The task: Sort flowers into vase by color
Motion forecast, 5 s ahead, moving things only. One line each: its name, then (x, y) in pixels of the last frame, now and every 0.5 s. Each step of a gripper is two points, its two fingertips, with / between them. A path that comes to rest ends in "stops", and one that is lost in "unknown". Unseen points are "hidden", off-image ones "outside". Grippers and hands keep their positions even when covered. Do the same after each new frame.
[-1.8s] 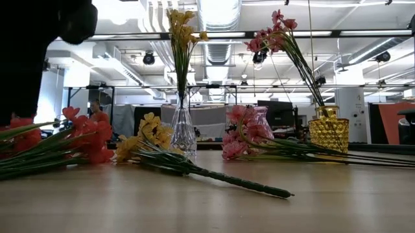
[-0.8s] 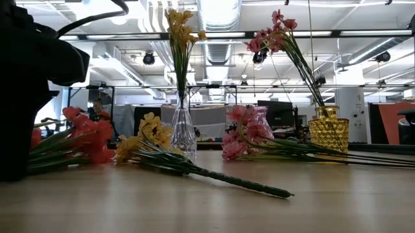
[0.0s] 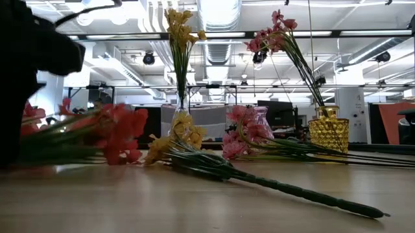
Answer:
red flower bunch: (81, 140) (83, 42) (38, 7) hidden hidden hidden (184, 10) (208, 11) (238, 13) (238, 15) (235, 18)
robot's left gripper: (1, 156)/(1, 156) (31, 36)/(31, 35) outside outside outside outside outside outside outside (124, 9)/(123, 1) (118, 17)/(118, 11)
robot's right gripper: outside outside outside outside outside outside outside outside outside outside (217, 8)/(217, 8)

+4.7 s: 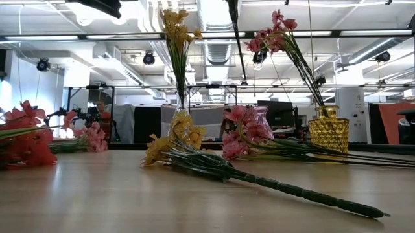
red flower bunch: (235, 16) (236, 19) (237, 23) (245, 23) (247, 27) (247, 32) (248, 34) (248, 36) (248, 41) (249, 46) (249, 61)
robot's right gripper: outside (219, 10)/(219, 10) (222, 21)/(222, 21) (228, 8)/(228, 8) (231, 20)/(231, 20) (232, 26)/(232, 26) (233, 28)/(233, 28) (232, 28)/(234, 29) (232, 29)/(239, 30) (233, 22)/(241, 23) (234, 21)/(246, 24)

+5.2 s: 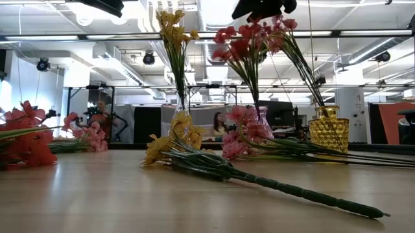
robot's left gripper: (120, 15)/(121, 10) (124, 10)/outside (127, 15)/outside (76, 36)/(72, 5) (13, 62)/(10, 36) outside (37, 79)/(29, 77) (70, 72)/(62, 74) (89, 63)/(83, 68) (91, 62)/(86, 67) (93, 61)/(90, 65)
robot's right gripper: (234, 18)/(247, 22) outside outside outside outside outside outside (272, 42)/(284, 62) (214, 113)/(230, 113) (181, 146)/(206, 143) (186, 171)/(204, 167)

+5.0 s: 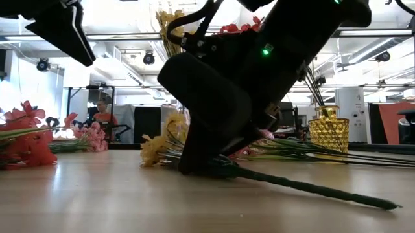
yellow flower bunch with thick stem: (222, 164) (240, 91) (259, 18) (234, 4) (198, 5) (170, 5) hidden hidden (241, 3) hidden hidden
robot's left gripper: (93, 61)/(90, 65) (76, 81)/(72, 84) (65, 97)/(59, 101) (85, 88)/(86, 89) (95, 85)/(96, 89) (77, 116)/(76, 120) (95, 108)/(90, 109) (140, 22)/(120, 8) outside outside outside
robot's right gripper: (186, 171)/(204, 167) (202, 103)/(202, 104) outside outside outside outside outside outside outside outside outside

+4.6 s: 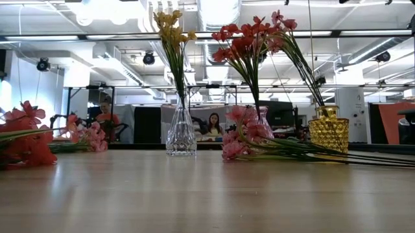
yellow flower bunch with thick stem: hidden hidden hidden hidden hidden hidden (181, 12) (178, 19) (179, 26) (179, 27) (180, 29)
robot's left gripper: outside outside outside outside (127, 7)/(123, 1) (110, 45)/(97, 35) (106, 44)/(97, 39) stops
robot's right gripper: outside outside outside outside outside outside (177, 15)/(177, 15) (176, 29)/(177, 29) (177, 37)/(178, 37) (178, 38)/(179, 38) (178, 41)/(181, 41)

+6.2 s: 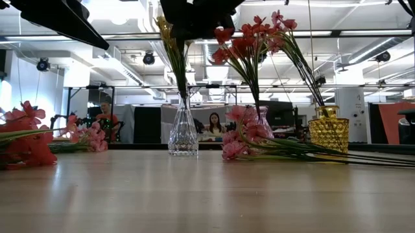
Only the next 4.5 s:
yellow flower bunch with thick stem: (180, 29) (181, 27) (183, 27) (185, 31) (187, 34) (186, 33) (186, 32) (186, 30) (188, 29) (190, 33)
robot's right gripper: (174, 36)/(184, 38) (175, 31)/(180, 33) (179, 34)/(180, 34) (181, 39)/(182, 40) (183, 46)/(184, 46) (181, 47)/(187, 48) (177, 42)/(190, 45) (180, 34)/(193, 37) (184, 31)/(192, 32) (188, 34)/(189, 34)

